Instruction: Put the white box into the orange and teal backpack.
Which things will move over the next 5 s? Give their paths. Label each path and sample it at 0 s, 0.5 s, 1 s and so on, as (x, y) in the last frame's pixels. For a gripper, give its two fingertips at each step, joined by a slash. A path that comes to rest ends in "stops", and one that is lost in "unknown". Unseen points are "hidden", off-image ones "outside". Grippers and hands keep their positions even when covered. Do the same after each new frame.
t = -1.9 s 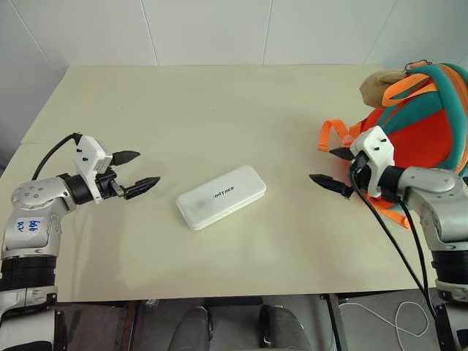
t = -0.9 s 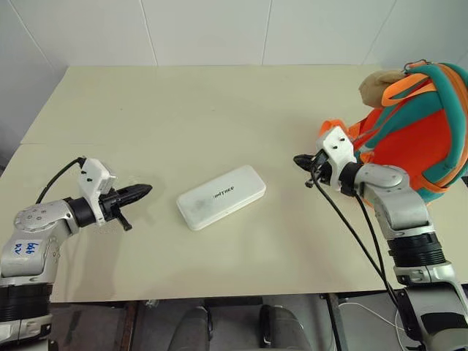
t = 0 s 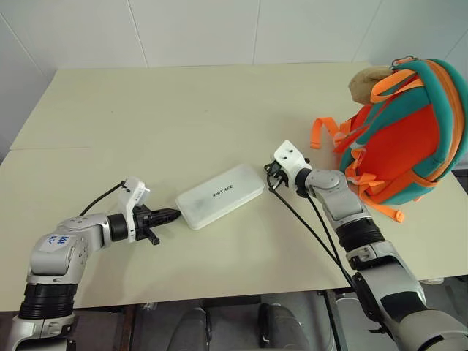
white box: (221, 197) (226, 203) (235, 216) (245, 223) (254, 226) (254, 226) (254, 226) (254, 226) (258, 225) (262, 224) (267, 215)
left gripper: (181, 214)/(179, 211) (183, 212)/(181, 210) (187, 217)/(186, 215) (197, 232)/(195, 229) (204, 234)/(202, 231) (197, 210)/(195, 208) (203, 205)/(193, 209) (203, 217)/(192, 222) (216, 219)/(205, 223) (230, 222)/(219, 224) (230, 210)/(221, 213)
right gripper: (264, 168)/(266, 166) (265, 185)/(268, 183) (280, 212)/(282, 210) (291, 219)/(293, 217) (301, 223)/(302, 221) (320, 214)/(322, 210) (314, 212)/(331, 187) (312, 212)/(328, 187) (309, 211)/(325, 186) (306, 211)/(322, 185) (318, 198)/(336, 181)

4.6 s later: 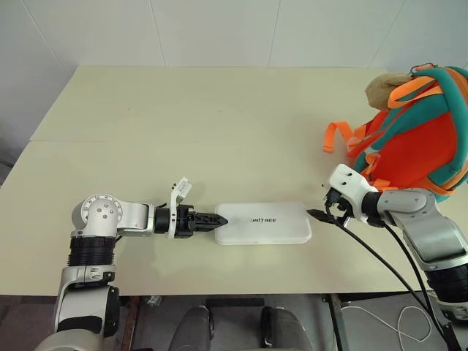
white box: (263, 224) (268, 212) (273, 201) (278, 195) (276, 186) (233, 163) (181, 132) (176, 122) (175, 109) (171, 100) (183, 106)
orange and teal backpack: (412, 135) (412, 135) (412, 135) (413, 133) (413, 129) (404, 125) (326, 129) (304, 144) (299, 156) stops
beige plush zipper charm: (382, 88) (382, 88) (382, 88) (383, 88) (386, 86) (358, 82) (260, 102) (244, 134) (244, 160) (248, 169) (254, 166)
left gripper: (228, 222)/(219, 224) (230, 208)/(222, 210) (233, 194)/(224, 197) (236, 187)/(227, 190) (233, 179)/(224, 184) (197, 160)/(189, 164) (147, 131)/(140, 135) (137, 121)/(130, 122) (129, 111)/(121, 109) (115, 105)/(105, 98) (123, 115)/(111, 104)
right gripper: (306, 211)/(322, 185) (321, 195)/(339, 180) (336, 180)/(356, 174) (359, 143)/(380, 145) (371, 117)/(384, 117) (337, 96)/(344, 97) (265, 109)/(268, 106) (264, 149)/(267, 144) (274, 183)/(277, 178) (281, 192)/(283, 187) (282, 188)/(285, 183)

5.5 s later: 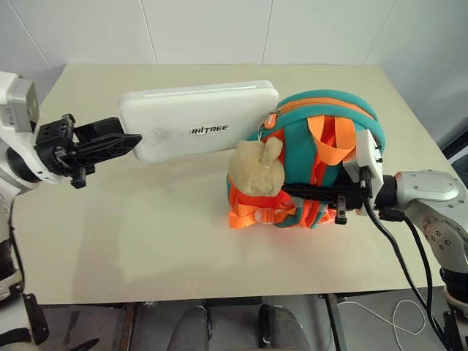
white box: (198, 121) (184, 137) (202, 141) (218, 127) (203, 123) (205, 122) (214, 125) (212, 121) (217, 125) (257, 144) (298, 152)
orange and teal backpack: (304, 158) (303, 159) (303, 158) (306, 154) (304, 156) (305, 159) (312, 165) (313, 166) (311, 167) (311, 165) (311, 159)
beige plush zipper charm: (257, 167) (258, 178) (255, 175) (252, 155) (254, 166) (253, 167) (257, 171) (259, 175) (262, 184) (259, 179) (257, 163)
left gripper: (143, 137)/(129, 123) (126, 148)/(113, 128) (147, 151)/(139, 130) (165, 133)/(158, 113) (148, 127)/(140, 106) (150, 123)/(143, 101) (162, 125)/(155, 104) (161, 117)/(156, 92) (167, 118)/(162, 93) (217, 134)/(214, 113) (256, 142)/(253, 125)
right gripper: (280, 188)/(283, 185) (282, 190)/(285, 186) (280, 189)/(283, 186) (276, 187)/(279, 183) (276, 189)/(279, 186) (278, 197)/(280, 192) (291, 210)/(293, 204) (290, 209)/(293, 203) (288, 208)/(290, 202) (285, 203)/(287, 198) (282, 199)/(284, 194)

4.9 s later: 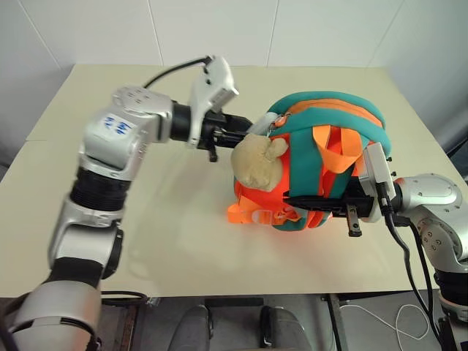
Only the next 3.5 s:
beige plush zipper charm: (257, 162) (255, 166) (253, 169) (254, 168) (253, 163) (238, 160) (226, 170) (214, 180)
left gripper: (257, 140)/(255, 125) (250, 148)/(245, 125) (243, 156)/(235, 124) (227, 160)/(221, 123) (261, 168)/(251, 144) (241, 156)/(233, 142) (230, 166)/(222, 154) (219, 176)/(211, 166)

